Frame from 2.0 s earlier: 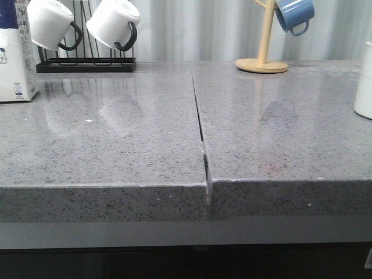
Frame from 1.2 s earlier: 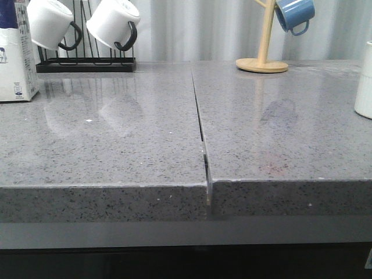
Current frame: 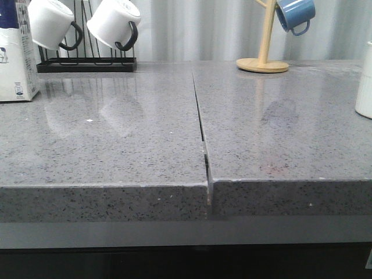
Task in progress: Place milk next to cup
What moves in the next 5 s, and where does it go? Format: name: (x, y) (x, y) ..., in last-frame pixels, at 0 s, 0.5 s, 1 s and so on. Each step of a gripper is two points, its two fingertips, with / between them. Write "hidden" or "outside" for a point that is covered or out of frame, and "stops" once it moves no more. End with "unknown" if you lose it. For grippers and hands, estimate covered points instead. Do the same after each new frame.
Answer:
white HOME mug: (367, 81) (367, 81) (367, 81) (329, 64) (290, 47) (252, 39) (213, 66) (203, 78) stops
robot's right gripper: outside outside outside outside outside (273, 51)/(275, 51) (230, 80)/(232, 80) (226, 76)/(243, 78) (281, 64)/(287, 64) outside outside

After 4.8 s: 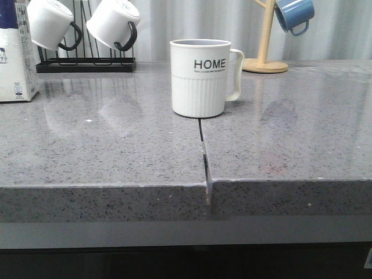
blue and white milk carton: (14, 50) (14, 50) (14, 50) (14, 50) (14, 50) (14, 50) (14, 50) (15, 48) (17, 42) (25, 30) (70, 24)
robot's left gripper: outside outside outside outside outside outside outside outside/(12, 4) outside/(17, 6) outside outside

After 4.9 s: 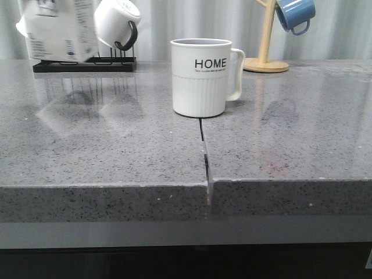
blue and white milk carton: (59, 19) (98, 37) (133, 53) stops
robot's left gripper: outside outside (118, 10)/(147, 2) (104, 7)/outside outside outside stops

